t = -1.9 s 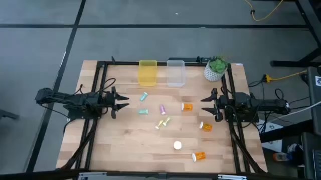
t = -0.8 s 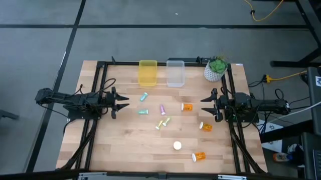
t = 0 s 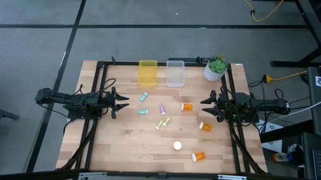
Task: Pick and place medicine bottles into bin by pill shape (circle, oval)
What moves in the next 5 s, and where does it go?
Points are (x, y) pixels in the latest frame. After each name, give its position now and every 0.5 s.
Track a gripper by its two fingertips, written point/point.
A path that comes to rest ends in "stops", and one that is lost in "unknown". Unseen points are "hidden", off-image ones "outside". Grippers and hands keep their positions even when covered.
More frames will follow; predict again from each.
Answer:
robot's right gripper: (202, 110)/(200, 103) (198, 112)/(196, 107) (199, 103)/(200, 97) (203, 104)/(204, 98) (200, 111)/(201, 105) (208, 122)/(209, 117) (208, 122)/(210, 116) (207, 122)/(210, 116) (207, 126)/(209, 118) (206, 129)/(208, 121) (202, 129)/(205, 121)

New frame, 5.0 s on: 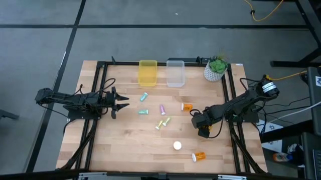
orange pill bottle with white cap: (206, 127) (192, 109) (178, 90) (175, 76) (172, 72) stops
orange pill bottle with white cap: (187, 107) (187, 107) (187, 107) (187, 107) (187, 107) (187, 107) (187, 107) hidden hidden hidden (176, 72)
robot's right gripper: (202, 129)/(205, 121) (198, 121)/(200, 116) (173, 93)/(176, 88) (172, 73)/(176, 70) (171, 70)/(177, 66) (191, 97)/(195, 91) (189, 108)/(191, 100) (187, 111)/(188, 103) (185, 113)/(186, 106) (181, 101)/(181, 96) (172, 77)/(175, 72)

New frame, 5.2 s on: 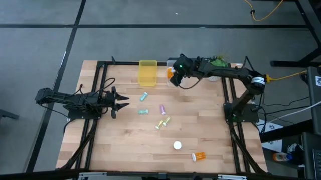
robot's right gripper: (174, 74)/(177, 70) (175, 74)/(180, 68) (184, 94)/(187, 88) (203, 121)/(206, 114) (201, 153)/(201, 145) (203, 159)/(203, 151) (201, 157)/(201, 149) (207, 153)/(209, 146) (200, 160)/(204, 154) (191, 158)/(196, 152) (187, 135)/(192, 130)

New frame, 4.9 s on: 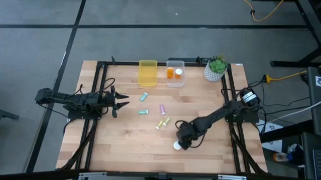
orange pill bottle with white cap: hidden (188, 102) (187, 96) (186, 97) (186, 97) (186, 97) (187, 97) hidden hidden (175, 79) (174, 80)
robot's right gripper: (187, 140)/(193, 135) (190, 120)/(196, 115) (192, 104)/(195, 97) (192, 99)/(193, 92) (192, 101)/(192, 94) (189, 102)/(188, 95) (186, 103)/(187, 97) (183, 100)/(184, 95) (172, 76)/(175, 72) (173, 78)/(178, 72) (197, 106)/(201, 98)

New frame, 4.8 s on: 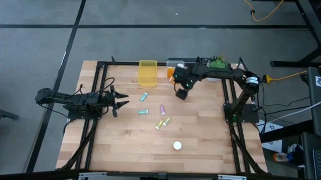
orange pill bottle with white cap: (177, 145) (177, 145) (177, 145) hidden hidden hidden hidden hidden (177, 76) (178, 79) (179, 79)
robot's right gripper: (182, 95)/(186, 89) (201, 119)/(204, 111) (188, 147)/(188, 137) (181, 149)/(180, 140) (177, 150)/(176, 141) (176, 148)/(174, 140) (174, 120)/(174, 114) (174, 84)/(177, 78) (175, 77)/(179, 71) (178, 79)/(182, 73) (177, 102)/(180, 96)

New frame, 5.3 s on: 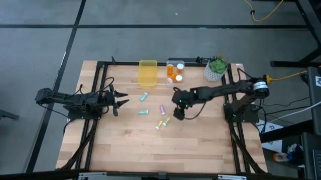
small light blue bottle: (144, 97) (144, 97) (144, 97) (144, 97) (144, 97) hidden hidden (147, 75) hidden (152, 79) (152, 79)
robot's left gripper: (128, 95)/(129, 100) (127, 91)/(127, 94) (128, 94)/(129, 97) (136, 94)/(139, 97) (141, 95)/(144, 98) (140, 96)/(143, 99) (142, 96)/(144, 98) (147, 76)/(149, 77) (145, 72)/(148, 75) (144, 95)/(146, 99) (143, 107)/(144, 112)
robot's right gripper: (174, 112)/(177, 105) (173, 118)/(175, 111) (172, 118)/(175, 111) (172, 118)/(174, 111) (172, 118)/(174, 111) (172, 118)/(174, 111) (172, 118)/(174, 111) (172, 118)/(174, 111) (172, 118)/(174, 111) (173, 119)/(175, 112) (173, 121)/(175, 113)

